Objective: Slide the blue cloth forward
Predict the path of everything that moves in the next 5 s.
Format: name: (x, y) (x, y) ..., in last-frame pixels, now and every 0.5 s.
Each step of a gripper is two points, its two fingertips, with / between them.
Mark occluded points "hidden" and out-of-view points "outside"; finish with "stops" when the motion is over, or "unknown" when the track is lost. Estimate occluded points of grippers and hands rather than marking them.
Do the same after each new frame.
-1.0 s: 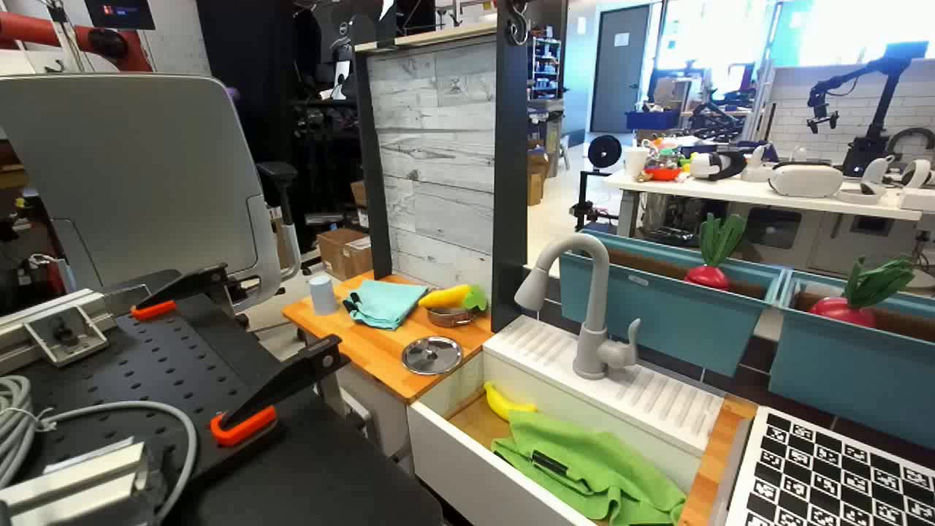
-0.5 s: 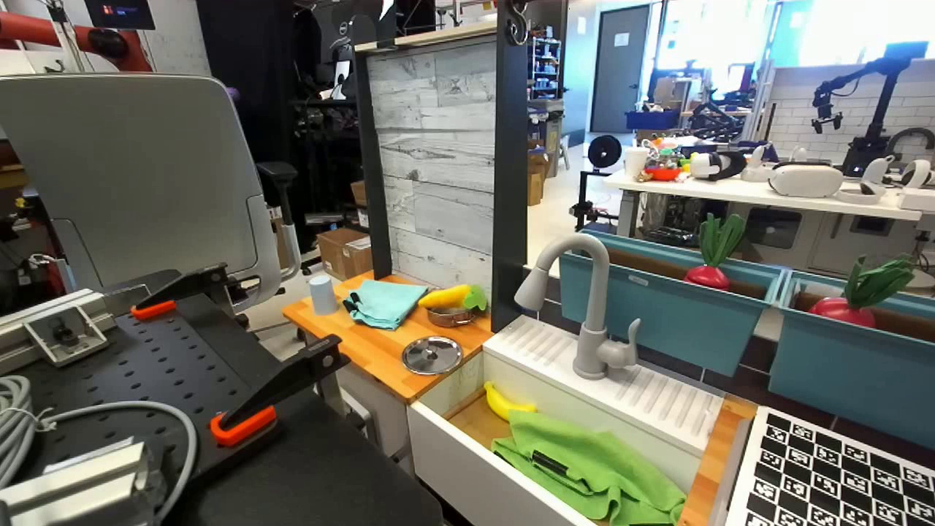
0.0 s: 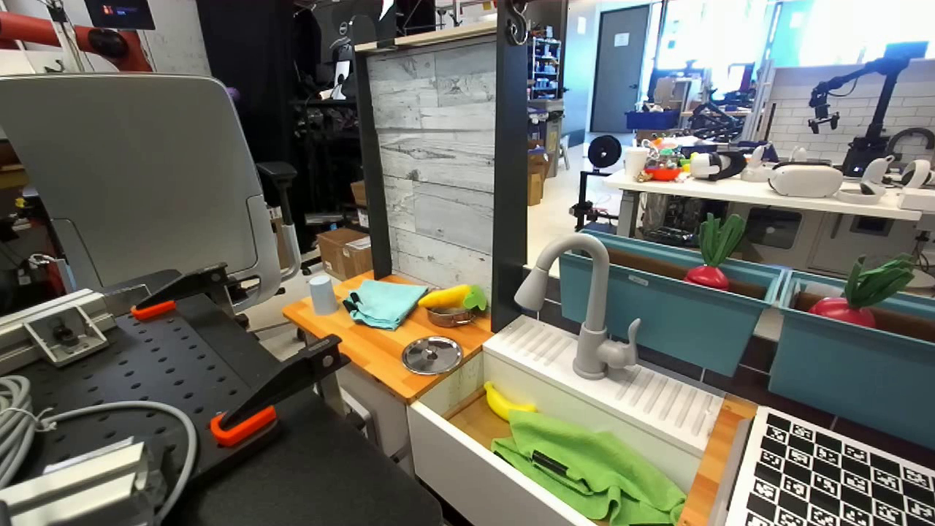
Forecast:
gripper: outside outside outside outside outside (292, 70)/(287, 64) (316, 115)/(307, 103) (315, 115)/(307, 103) (323, 161)/(318, 147) (341, 213)/(333, 196) (359, 248)/(350, 230)

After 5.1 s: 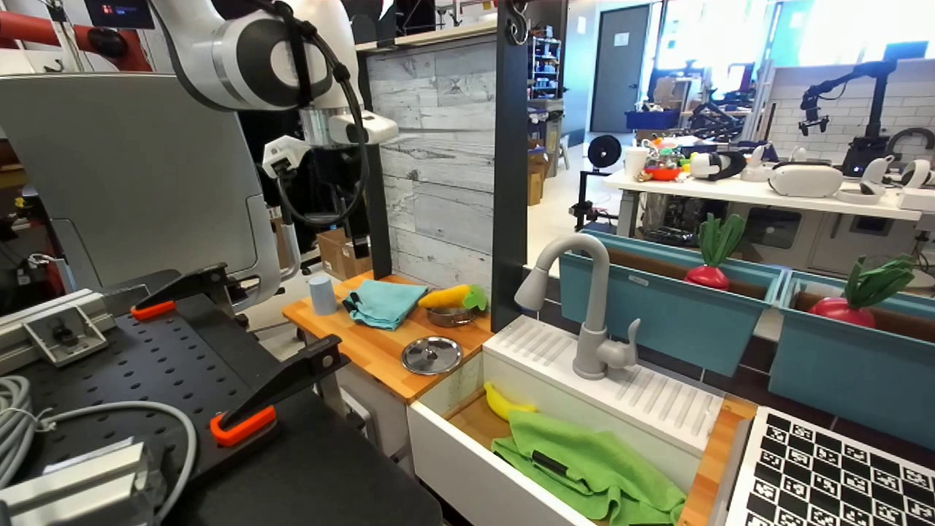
blue cloth: (386, 304) (386, 304) (386, 304) (386, 304) (385, 305) (385, 306) (383, 309) (383, 321) (385, 332) (383, 336) (380, 339)
gripper: (362, 256)/(353, 238) (386, 284)/(375, 265) (389, 297)/(376, 279) (385, 300)/(371, 283) (383, 310)/(369, 293) (383, 310)/(369, 294) (382, 319)/(369, 301) (388, 341)/(380, 319) (382, 358)/(375, 331) (371, 351)/(364, 325) (378, 321)/(369, 298)

